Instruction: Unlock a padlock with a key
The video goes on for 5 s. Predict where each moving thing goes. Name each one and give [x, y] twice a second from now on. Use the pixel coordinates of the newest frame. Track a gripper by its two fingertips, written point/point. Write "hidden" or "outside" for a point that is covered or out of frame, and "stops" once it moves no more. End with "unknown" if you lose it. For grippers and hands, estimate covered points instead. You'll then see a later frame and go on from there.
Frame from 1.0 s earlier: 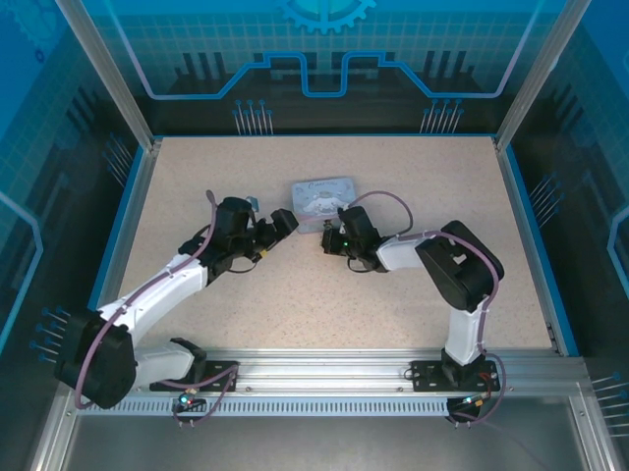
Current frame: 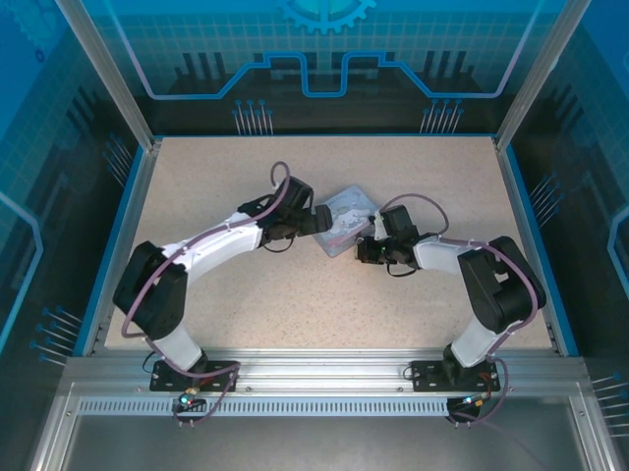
small blue padlock with key: [360, 242] [366, 246] [370, 249] [370, 249] [372, 247] [374, 246] [376, 249] [378, 252] [366, 265] [312, 281] [254, 272]
robot's left gripper: [289, 222]/[322, 216] [295, 224]/[329, 226] [300, 223]/[334, 227] [300, 223]/[334, 227] [301, 223]/[334, 226] [302, 222]/[335, 225] [292, 212]/[326, 214] [278, 199]/[313, 199] [251, 228]/[287, 224] [228, 220]/[264, 210] [209, 208]/[245, 195]
robot's right gripper: [361, 250]/[362, 250] [369, 253]/[370, 253] [372, 253]/[373, 253] [372, 251]/[372, 251] [375, 247]/[375, 247] [378, 246]/[378, 247] [385, 245]/[385, 246] [390, 244]/[390, 244] [372, 264]/[373, 264] [315, 286]/[316, 286] [246, 269]/[246, 269]

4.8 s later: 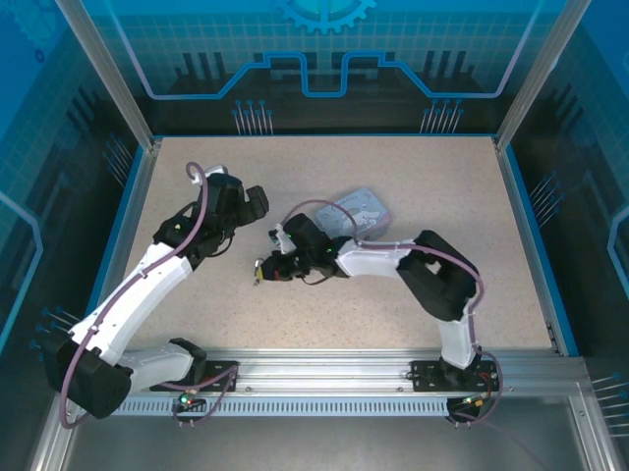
small blue padlock with key: [258, 271] [246, 276] [246, 276] [246, 276] [246, 276] [246, 276] [249, 276] [253, 276] [256, 277] stops
robot's left gripper: [214, 207]/[250, 194] [207, 210]/[244, 196] [209, 210]/[245, 197] [201, 216]/[238, 204] [217, 237]/[251, 227] [233, 263]/[265, 251] [253, 269]/[284, 258] [228, 240]/[261, 226] [182, 224]/[218, 212] [185, 226]/[219, 218] [197, 222]/[230, 218]
robot's right gripper: [260, 271]/[261, 271] [241, 274]/[252, 275] [268, 269]/[294, 268] [368, 234]/[397, 240] [406, 240]/[435, 255] [407, 237]/[436, 252] [406, 236]/[434, 251] [412, 229]/[442, 245] [437, 213]/[473, 225] [427, 219]/[461, 225] [417, 218]/[451, 220]

